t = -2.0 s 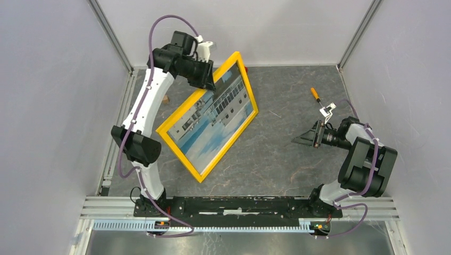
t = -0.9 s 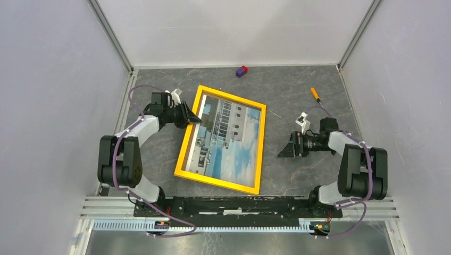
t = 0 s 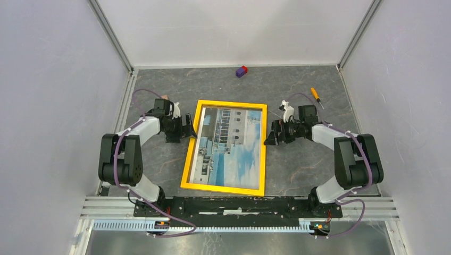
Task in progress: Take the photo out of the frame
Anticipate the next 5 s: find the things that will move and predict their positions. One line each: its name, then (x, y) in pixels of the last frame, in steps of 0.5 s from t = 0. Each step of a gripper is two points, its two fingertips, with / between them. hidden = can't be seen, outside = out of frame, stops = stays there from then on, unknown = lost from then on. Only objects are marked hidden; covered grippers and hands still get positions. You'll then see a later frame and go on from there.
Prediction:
yellow picture frame: (228, 146) (235, 141) (242, 135) (241, 137) (240, 138) (240, 139) (240, 139) (239, 138) (239, 135) (243, 136) (243, 136)
photo of building and sky: (228, 147) (236, 143) (244, 140) (243, 141) (243, 141) (242, 142) (242, 142) (242, 141) (242, 139) stops
robot's left gripper: (181, 141)/(196, 137) (190, 146)/(203, 141) (208, 151)/(220, 147) (204, 153)/(217, 152) (190, 107)/(204, 110) (190, 105)/(204, 107) (189, 103)/(204, 104) (192, 105)/(206, 107) (201, 110)/(214, 113) (218, 102)/(230, 109) (206, 105)/(219, 110)
robot's right gripper: (265, 143)/(276, 139) (256, 126)/(267, 123) (248, 106)/(260, 101) (241, 106)/(252, 99) (280, 115)/(293, 112) (280, 158)/(291, 160) (275, 168)/(285, 176) (278, 155)/(290, 165) (287, 140)/(301, 148) (290, 139)/(305, 147) (292, 147)/(308, 154)

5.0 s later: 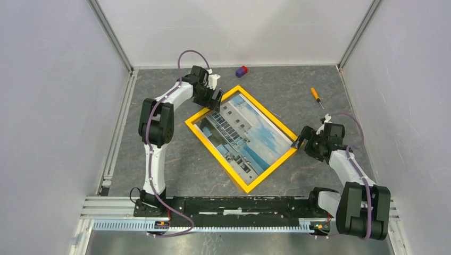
yellow picture frame: (243, 136) (241, 135) (241, 135) (241, 135) (242, 134) (242, 133) (244, 132) (247, 131) (249, 130) (253, 128) (249, 135)
robot's left gripper: (206, 106)/(219, 112) (202, 113)/(215, 119) (201, 113)/(214, 118) (203, 113)/(215, 118) (203, 112)/(216, 117) (193, 111)/(207, 114) (197, 123)/(209, 127) (202, 150)/(214, 150) (194, 149)/(208, 148) (204, 136)/(215, 149) (207, 140)/(216, 154)
robot's right gripper: (292, 146)/(307, 154) (285, 133)/(298, 141) (283, 150)/(297, 157) (278, 146)/(291, 155) (278, 141)/(290, 151) (278, 142)/(291, 151) (280, 134)/(292, 144) (274, 107)/(289, 113) (269, 110)/(284, 115) (282, 112)/(297, 112) (275, 128)/(286, 128)

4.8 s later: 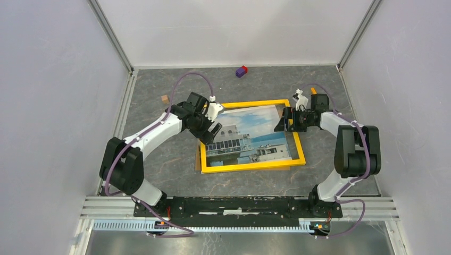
yellow picture frame: (249, 135) (249, 135) (249, 135) (249, 135) (247, 131) (243, 126) (239, 120) stops
robot's left gripper: (200, 131)/(212, 143) (222, 150)/(226, 168) (218, 144)/(223, 159) (229, 157)/(232, 171) (228, 161)/(229, 165) (223, 156)/(224, 160) (212, 145)/(215, 153) (192, 165)/(192, 175) (196, 169)/(194, 177) (205, 167)/(204, 172) (205, 170)/(205, 170)
robot's right gripper: (276, 129)/(288, 129) (275, 124)/(287, 121) (276, 125)/(287, 119) (275, 127)/(286, 120) (275, 126)/(285, 120) (275, 127)/(285, 120) (274, 127)/(284, 120) (261, 139)/(268, 128) (258, 143)/(263, 133) (254, 148)/(258, 140) (249, 150)/(253, 143)

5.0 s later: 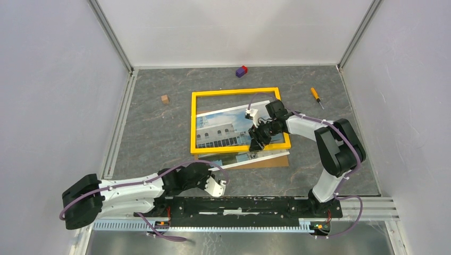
photo of building and sky: (239, 135) (239, 135) (237, 136) (233, 142) (232, 144) (232, 144) (232, 144) (234, 144) (240, 143) (246, 143) (249, 91)
robot's left gripper: (205, 170)/(205, 170) (208, 165)/(208, 167) (209, 165)/(209, 165) (209, 171)/(209, 171) (209, 167)/(208, 175) (212, 168)/(210, 179) (216, 166)/(214, 177) (218, 168)/(218, 168) (213, 174)/(213, 174) (213, 125)/(213, 125) (221, 64)/(221, 64)
robot's right gripper: (249, 150)/(253, 143) (249, 149)/(253, 143) (249, 149)/(252, 143) (250, 145)/(254, 137) (250, 148)/(254, 140) (250, 148)/(254, 140) (250, 148)/(254, 140) (250, 147)/(254, 139) (258, 127)/(263, 119) (274, 113)/(280, 107) (280, 110)/(287, 104)

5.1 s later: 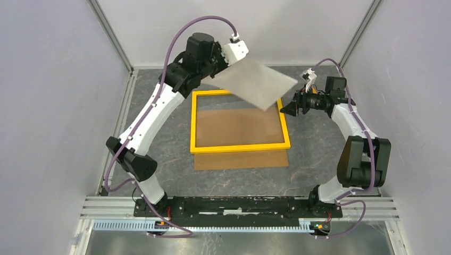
yellow picture frame: (238, 120) (238, 120) (238, 120) (238, 120) (238, 120) (238, 120) (238, 120) (238, 120) (238, 129) (237, 133) (237, 133)
photo of building and sky: (249, 82) (254, 91) (241, 114) (239, 119) (238, 120) (238, 120) (238, 120) (238, 120) (238, 129) stops
robot's left gripper: (222, 59)/(222, 59) (228, 110)/(228, 110) (224, 136)/(224, 136) (222, 133)/(221, 134) (215, 109)/(218, 129) (181, 110)/(197, 111) (186, 113)/(198, 113) (190, 114)/(196, 115) (190, 118)/(195, 119) (187, 121)/(197, 121) (185, 110)/(200, 111)
robot's right gripper: (281, 109)/(288, 104) (285, 109)/(292, 105) (284, 110)/(292, 106) (284, 112)/(292, 108) (284, 115)/(292, 111) (282, 113)/(290, 111) (279, 112)/(287, 109) (278, 114)/(283, 113) (279, 121)/(283, 120) (278, 126)/(283, 124) (275, 130)/(285, 127)

